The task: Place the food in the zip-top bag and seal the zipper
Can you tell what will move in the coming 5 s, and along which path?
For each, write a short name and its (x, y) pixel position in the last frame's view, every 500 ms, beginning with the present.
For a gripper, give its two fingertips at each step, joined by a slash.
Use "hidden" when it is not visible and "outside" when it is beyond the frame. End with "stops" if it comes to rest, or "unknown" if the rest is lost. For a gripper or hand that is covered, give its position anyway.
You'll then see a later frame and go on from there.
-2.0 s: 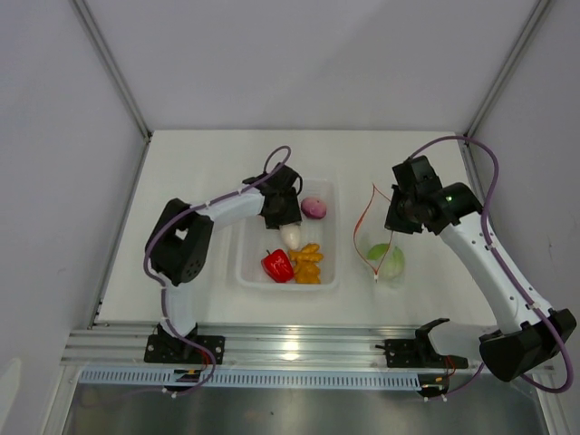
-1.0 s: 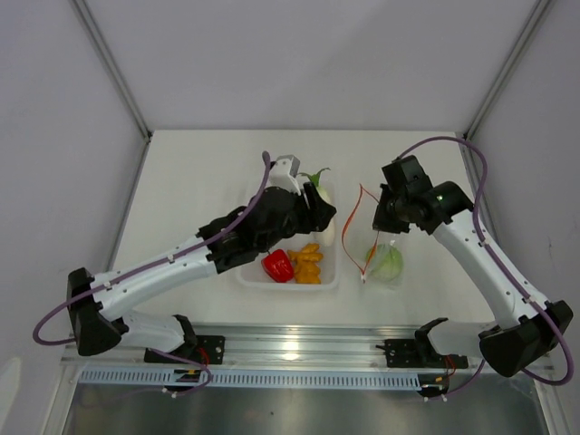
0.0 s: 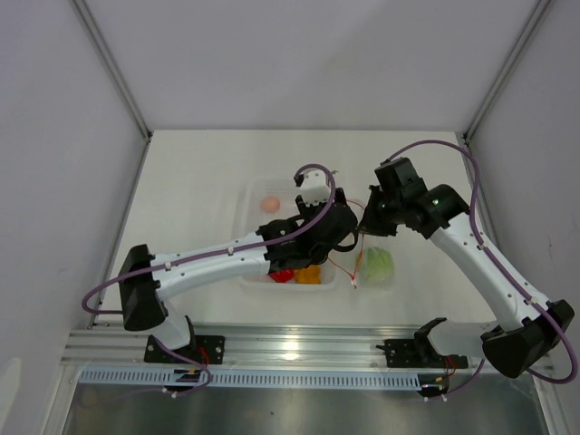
white radish with green leaves: hidden (344, 233) (344, 246) (361, 233) (381, 210) (375, 196) (366, 211) (357, 227) (363, 222) (369, 230) (368, 251)
clear zip-top bag with orange zipper: (366, 245) (366, 246) (364, 244) (371, 236) (382, 221) (382, 206) (375, 221) (368, 237) (370, 229) (368, 232) (368, 249)
green cabbage: (376, 265) (376, 265) (376, 266) (378, 262) (380, 248) (375, 226) (373, 241) (372, 257) (368, 251) (362, 252) (369, 264)
robot's left gripper: (327, 211)/(348, 207) (322, 213)/(356, 210) (305, 209)/(336, 210) (301, 239)/(324, 246) (306, 242)/(330, 251) (303, 238)/(327, 246) (311, 236)/(337, 246) (324, 241)/(350, 251) (350, 243)/(350, 243) (369, 225)/(369, 225) (361, 238)/(361, 238)
robot's right gripper: (358, 229)/(358, 229) (360, 230)/(360, 230) (364, 225)/(364, 225) (391, 209)/(391, 209) (388, 215)/(388, 215) (395, 191)/(395, 191) (378, 225)/(378, 225) (367, 225)/(367, 225) (366, 227)/(366, 227) (381, 225)/(381, 225) (395, 211)/(395, 211)

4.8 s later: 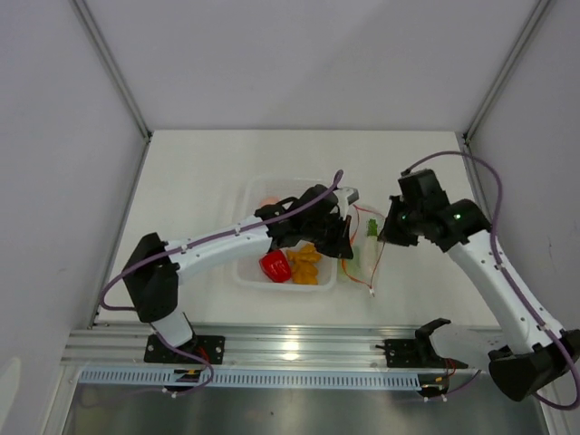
white radish with green leaves: (370, 250) (367, 252) (363, 255) (376, 249) (378, 249) (377, 246) (375, 242) (374, 240) stops
clear zip-top bag with orange zipper: (362, 248) (374, 251) (374, 243) (378, 239) (380, 240) (381, 240) (379, 239) stops
green cabbage: (357, 262) (381, 266) (367, 261) (377, 257) (380, 260) stops
robot's left gripper: (352, 256)/(352, 256) (360, 250)/(360, 250) (353, 240)/(353, 240) (350, 246)/(350, 246) (355, 244)/(362, 247) (316, 208)/(344, 217) (288, 199)/(318, 196) (294, 199)/(321, 189) (298, 206)/(324, 192) (297, 219)/(321, 207) (301, 220)/(319, 210)
robot's right gripper: (380, 238)/(380, 238) (389, 233)/(389, 233) (400, 223)/(400, 223) (403, 219)/(403, 219) (403, 226)/(403, 226) (400, 224)/(400, 224) (393, 224)/(393, 224) (391, 224)/(391, 224) stops

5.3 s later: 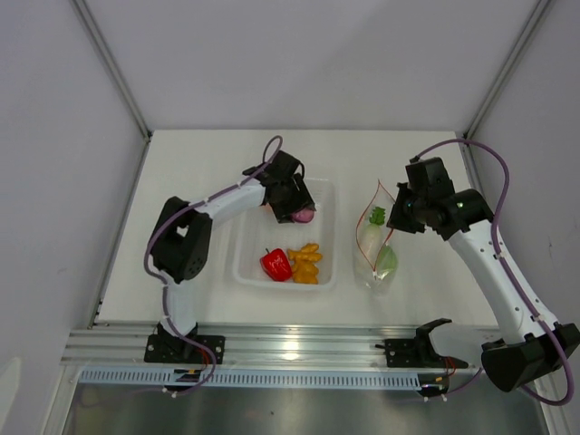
white radish with green leaves: (372, 238) (371, 239) (365, 245) (363, 248) (363, 247) (362, 246) (363, 247) (368, 247) (380, 250) (390, 253) (401, 250)
purple onion: (303, 212) (329, 201) (351, 213) (360, 225) (356, 237) (353, 246) (353, 250) (361, 257) (372, 269) (376, 272) (379, 262)
clear zip-top bag with orange zipper: (376, 237) (375, 237) (371, 240) (369, 241) (365, 243) (363, 245) (363, 246) (368, 243) (377, 243) (384, 246) (390, 242)
robot's left gripper: (295, 221)/(313, 210) (329, 205)/(343, 201) (354, 217)/(367, 218) (359, 228)/(375, 231) (347, 235)/(367, 236) (335, 218)/(363, 223) (318, 228)/(347, 232) (339, 243)/(339, 243) (374, 227)/(374, 227) (366, 245)/(366, 245) (365, 244)/(365, 244)
robot's right gripper: (389, 224)/(389, 224) (388, 220)/(388, 220) (384, 221)/(384, 221) (382, 221)/(382, 221) (380, 222)/(380, 222) (379, 223)/(379, 223) (379, 224)/(379, 224) (383, 226)/(383, 226) (405, 220)/(405, 220) (412, 226)/(412, 226) (413, 245)/(413, 245)

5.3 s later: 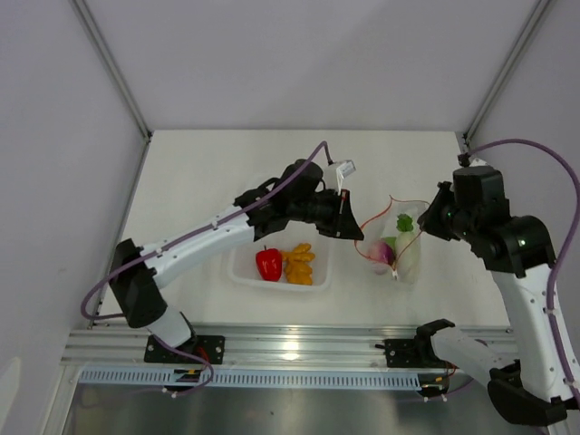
white radish with green leaves: (407, 248) (412, 257) (414, 271) (409, 269) (407, 268) (406, 268) (405, 269) (405, 269) (404, 268) (403, 269) (400, 270)
purple onion: (381, 256) (387, 264) (391, 278) (386, 276) (384, 275) (383, 275) (382, 275) (382, 275) (381, 274) (378, 273) (373, 273)
yellow ginger root: (298, 265) (298, 265) (298, 265) (298, 265) (298, 265) (298, 265) (297, 265) (299, 262) (307, 245) (314, 234) (334, 230)
clear zip-top bag with orange zipper: (393, 240) (396, 247) (397, 257) (393, 256) (391, 255) (390, 255) (389, 255) (389, 255) (389, 253) (387, 252) (383, 252)
green cabbage: (392, 250) (397, 254) (400, 264) (394, 261) (392, 260) (391, 259) (390, 258) (390, 258) (390, 258) (388, 258) (384, 257)
robot's left gripper: (363, 237)/(363, 237) (359, 252)/(359, 252) (330, 219)/(356, 226) (289, 229)/(319, 229) (293, 234)/(323, 233) (283, 245)/(311, 244) (284, 250)/(308, 251) (296, 248)/(297, 248) (304, 231)/(304, 231) (312, 216)/(313, 216) (352, 202)/(352, 202)
robot's right gripper: (421, 219)/(421, 219) (412, 241)/(412, 241) (414, 234)/(414, 234) (411, 234)/(411, 234) (411, 235)/(411, 235) (408, 233)/(408, 233) (407, 233)/(407, 233) (407, 233)/(407, 233) (406, 232)/(406, 232) (401, 231)/(401, 231) (395, 232)/(395, 232)

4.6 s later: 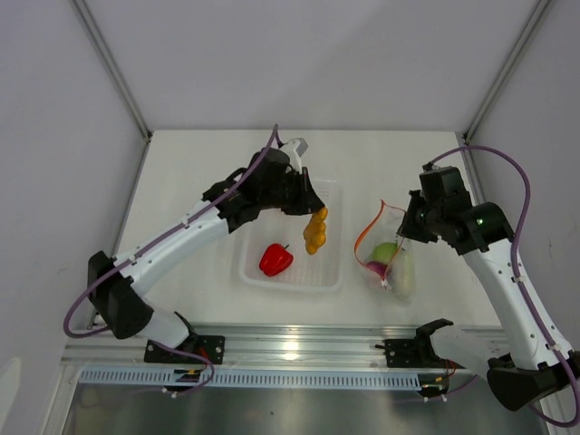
white radish with green leaves: (402, 269) (397, 271) (387, 272) (381, 272) (382, 275) (381, 275) (381, 275) (379, 272) (378, 268) (397, 270) (413, 273)
purple onion: (377, 273) (371, 273) (363, 276) (358, 280) (359, 282) (359, 281) (359, 281) (360, 281) (362, 281) (376, 281) (389, 284)
yellow ginger root: (315, 230) (339, 233) (350, 239) (351, 241) (358, 241) (358, 259) (357, 265) (361, 263) (366, 259) (378, 259) (388, 261)
clear zip-top bag with orange zipper: (387, 252) (381, 253) (371, 256) (365, 258) (366, 259) (366, 259) (365, 259) (368, 255) (371, 250) (385, 253) (397, 258)
green cabbage: (387, 257) (382, 258) (373, 259) (365, 260) (366, 261) (366, 261) (366, 261) (365, 262) (364, 264) (384, 262) (403, 263)
robot's left gripper: (321, 206)/(322, 206) (363, 205)/(363, 205) (372, 216)/(372, 215) (364, 216)/(365, 216) (363, 213)/(364, 213) (355, 214)/(372, 216) (324, 206)/(342, 210) (330, 248)/(340, 251) (362, 235)/(362, 235) (365, 260)/(365, 260) (365, 243)/(370, 246)
robot's right gripper: (400, 231)/(400, 231) (391, 232)/(391, 232) (379, 234)/(379, 234) (377, 236)/(377, 236) (372, 236)/(372, 236) (372, 237)/(372, 237) (375, 238)/(375, 238) (376, 238)/(376, 238) (390, 232)/(390, 232) (402, 251)/(402, 251) (409, 241)/(409, 241)

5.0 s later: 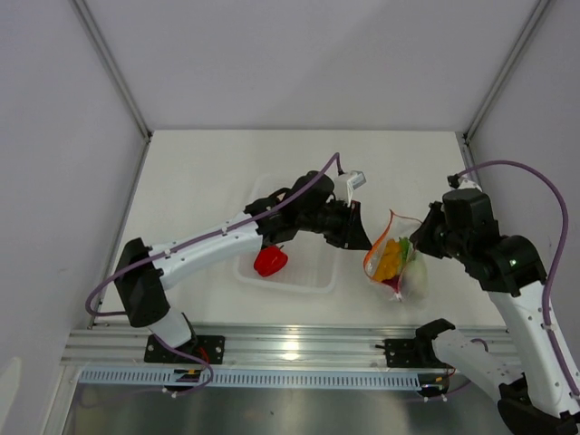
white radish with green leaves: (413, 273) (410, 278) (407, 284) stops
clear zip-top bag with orange zipper: (397, 258) (393, 260) (389, 261) stops
white plastic basket: (290, 234) (290, 234) (290, 234) (289, 234) (288, 233) (284, 231) (281, 230) stops
robot's left gripper: (367, 245)/(370, 247) (341, 220)/(359, 225) (284, 191)/(314, 189) (271, 195)/(298, 191) (273, 199)/(298, 194) (266, 209)/(290, 202) (260, 218)/(281, 211) (263, 219)/(289, 212) (251, 243)/(280, 238) (254, 255)/(284, 253) (263, 257)/(285, 256)
robot's right gripper: (411, 236)/(411, 236) (403, 243)/(403, 243) (398, 239)/(398, 239) (395, 238)/(395, 238) (390, 239)/(390, 239) (388, 239)/(388, 239) (388, 241)/(388, 241) (389, 241)/(389, 241) (391, 244)/(391, 244) stops

